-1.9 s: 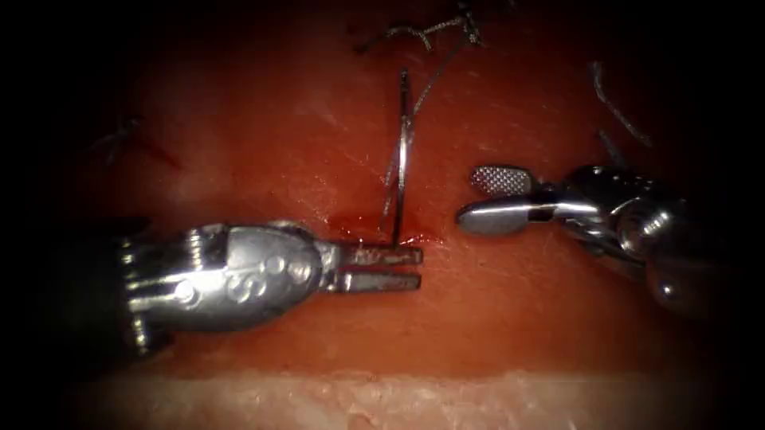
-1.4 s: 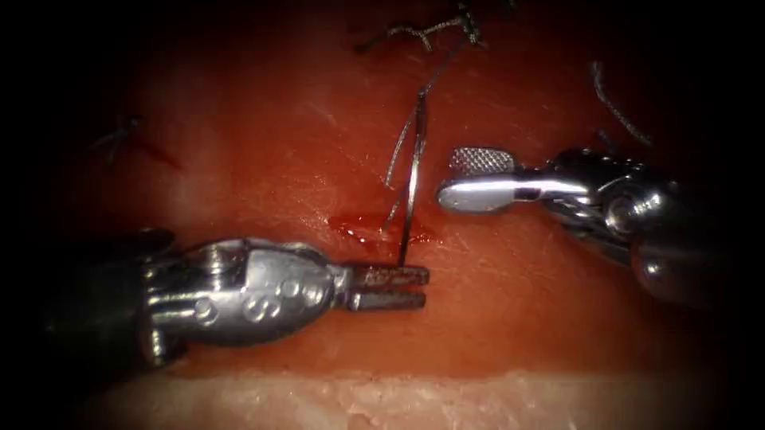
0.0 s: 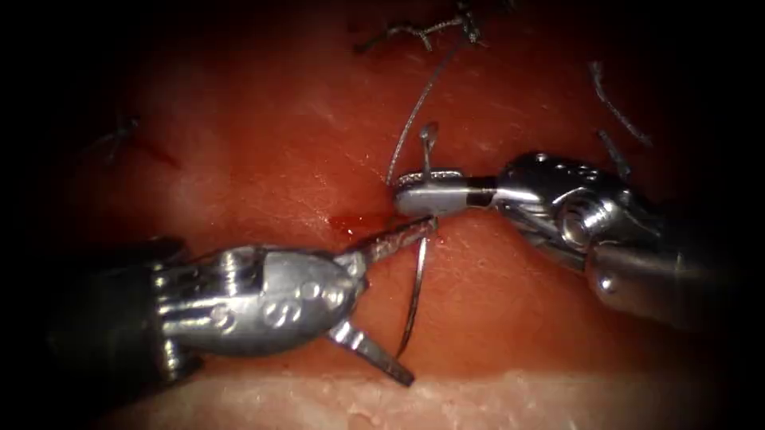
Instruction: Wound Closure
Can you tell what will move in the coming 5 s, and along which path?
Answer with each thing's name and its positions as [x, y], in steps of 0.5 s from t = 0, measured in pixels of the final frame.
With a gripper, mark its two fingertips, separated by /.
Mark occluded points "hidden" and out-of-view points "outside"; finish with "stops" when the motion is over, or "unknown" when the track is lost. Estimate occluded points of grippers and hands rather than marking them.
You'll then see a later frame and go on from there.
curved suture needle: [421, 242] [434, 242] [428, 240] [424, 240] [425, 240] [425, 230] [423, 206] [420, 188] [408, 189] [396, 190] [391, 197]
braided suture thread: [409, 134] [411, 136] [410, 134] [409, 134] [410, 134] [409, 135] [404, 137] [399, 139] [396, 139] [394, 139] [391, 142]
left gripper: [435, 223]/[411, 381] [374, 241]/[372, 299] [363, 238]/[361, 247] [377, 221]/[374, 230] [390, 221]/[387, 231] [390, 219]/[386, 229] [379, 239]/[374, 247] [370, 255]/[364, 262] [368, 259]/[360, 264] [366, 262]/[356, 266] [362, 260]/[350, 266]
right gripper: [397, 182]/[396, 199] [415, 166]/[411, 189] [408, 159]/[405, 184] [403, 157]/[402, 181] [403, 156]/[402, 180] [404, 145]/[403, 169] [408, 121]/[405, 143] [409, 102]/[404, 123] [396, 102]/[390, 124] [383, 102]/[377, 124] [374, 113]/[369, 136]

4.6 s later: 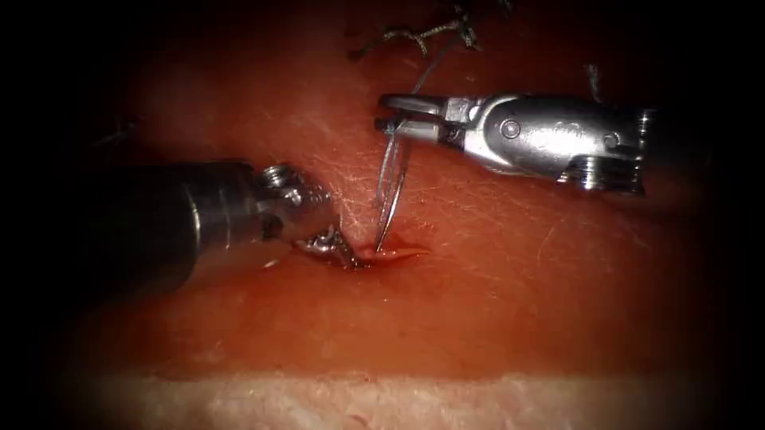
curved suture needle: [393, 190] [390, 199] [387, 208] [389, 208] [392, 204] [393, 202] [391, 209] [385, 219] [384, 220] stops
left gripper: [366, 263]/[355, 266] [361, 259]/[349, 266] [356, 255]/[343, 265] [364, 281]/[354, 293] [375, 317]/[369, 330] [363, 317]/[357, 328] [358, 316]/[353, 326] [355, 312]/[350, 322] [353, 312]/[348, 322] stops
right gripper: [380, 102]/[374, 124] [373, 115]/[368, 139] [365, 129]/[361, 153] [365, 131]/[361, 155] [368, 125]/[365, 149] [369, 121]/[367, 145] [368, 129]/[365, 153] [364, 135]/[361, 160] [363, 133]/[358, 158] [361, 135]/[356, 159] [359, 139]/[354, 162]

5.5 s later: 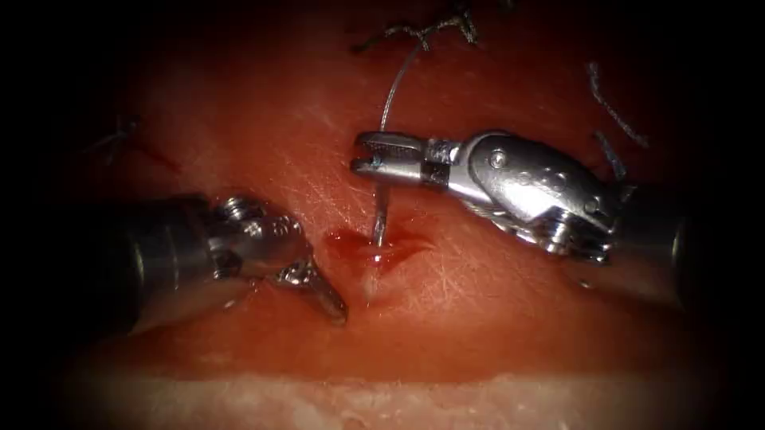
curved suture needle: [380, 231] [377, 246] [373, 278] [375, 285] [387, 259] [391, 253] [393, 252] [388, 286] [376, 336] [329, 341] [280, 188]
braided suture thread: [384, 146] [382, 151] [379, 165] [378, 171] [380, 171] [378, 172] [375, 174] [366, 189] [377, 190] [384, 182] [371, 182]
left gripper: [347, 313]/[342, 324] [345, 311]/[340, 321] [344, 311]/[339, 321] [347, 302]/[341, 320] [361, 257]/[349, 315] [384, 271]/[373, 322] [411, 299]/[401, 332] [414, 331]/[408, 351] [401, 390]/[394, 411] [361, 387]/[349, 419] [314, 229]/[306, 260]
right gripper: [355, 141]/[350, 165] [352, 161]/[346, 184] [353, 202]/[346, 226] [366, 226]/[359, 258] [428, 216]/[419, 263] [437, 215]/[431, 266] [435, 216]/[429, 269] [435, 217]/[430, 271] [433, 224]/[428, 277] [411, 260]/[415, 322] [377, 276]/[380, 346]

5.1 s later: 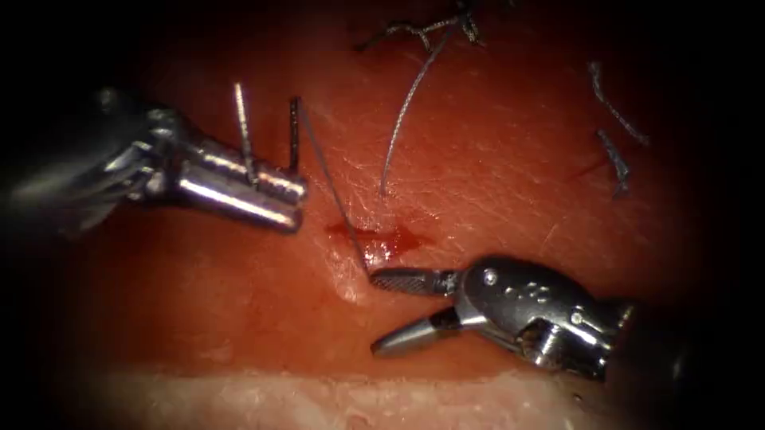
curved suture needle: [270, 150] [261, 154] [252, 158] [255, 189] [220, 190] [202, 197] [197, 204] [194, 208] [195, 211] [198, 240] [202, 270]
left gripper: [305, 190]/[298, 221] [296, 194]/[288, 225] [286, 199]/[278, 230] [283, 227]/[276, 253] [243, 229]/[236, 256] [226, 240]/[217, 271] [223, 251]/[214, 282] [220, 255]/[211, 287] [221, 256]/[211, 286] [225, 289]/[216, 321] [228, 324]/[220, 359]
right gripper: [371, 278]/[372, 349] [373, 276]/[373, 321] [375, 274]/[374, 293] [374, 347]/[373, 364] [395, 299]/[387, 364] [383, 257]/[369, 325] [362, 256]/[353, 282] [362, 261]/[356, 277] [347, 316]/[343, 333] [357, 288]/[349, 331] [367, 248]/[355, 309]

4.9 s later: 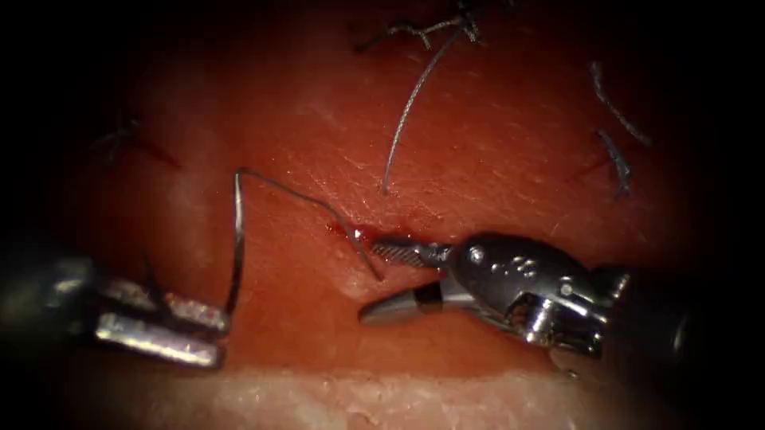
curved suture needle: [202, 269] [203, 274] [203, 278] [202, 282] [201, 266] [202, 259] [180, 245] [141, 206] [128, 195] [132, 198] [144, 205]
braided suture thread: [359, 191] [359, 192] [360, 193] [362, 193] [362, 226] [355, 264] [340, 244] [339, 177] [357, 156] [365, 149] [366, 162]
left gripper: [228, 322]/[220, 357] [229, 329]/[220, 367] [228, 334]/[219, 372] [227, 337]/[219, 375] [228, 319]/[219, 356] [225, 310]/[217, 346] [187, 294]/[177, 328] [129, 251]/[118, 285] [109, 238]/[99, 274] [116, 242]/[106, 277] [134, 250]/[125, 285]
right gripper: [372, 246]/[359, 315] [348, 254]/[341, 285] [342, 257]/[338, 274] [348, 254]/[343, 270] [322, 329]/[320, 347] [284, 404]/[283, 416] [311, 359]/[311, 392] [388, 255]/[388, 322] [376, 259]/[373, 292] [366, 266]/[363, 285] [363, 281]/[359, 298]

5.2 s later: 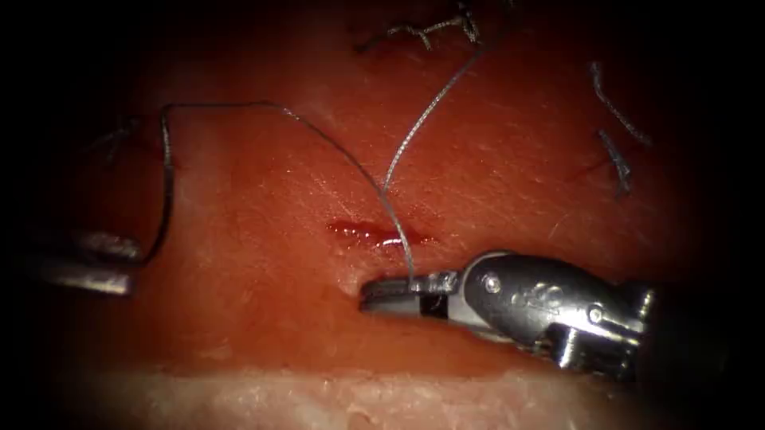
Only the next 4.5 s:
curved suture needle: [147, 207] [148, 209] [146, 209] [128, 198] [111, 186] [108, 184] [110, 190] stops
braided suture thread: [367, 171] [356, 223] [341, 263] [315, 255] [289, 247] [300, 222] [308, 215] [309, 220] [308, 227] [307, 231]
left gripper: [140, 252]/[130, 285] [141, 254]/[132, 287] [138, 253]/[128, 286] [116, 239]/[106, 269] [94, 226]/[84, 253] [90, 224]/[80, 252] [92, 230]/[82, 259] [92, 234]/[82, 262] stops
right gripper: [362, 288]/[359, 305] [364, 367]/[362, 374] [367, 415]/[366, 421] [374, 339]/[373, 379] [381, 264]/[380, 336] [367, 280]/[366, 312] [365, 285]/[364, 303] [368, 297]/[368, 314] [371, 312]/[372, 329] [373, 321]/[374, 338]

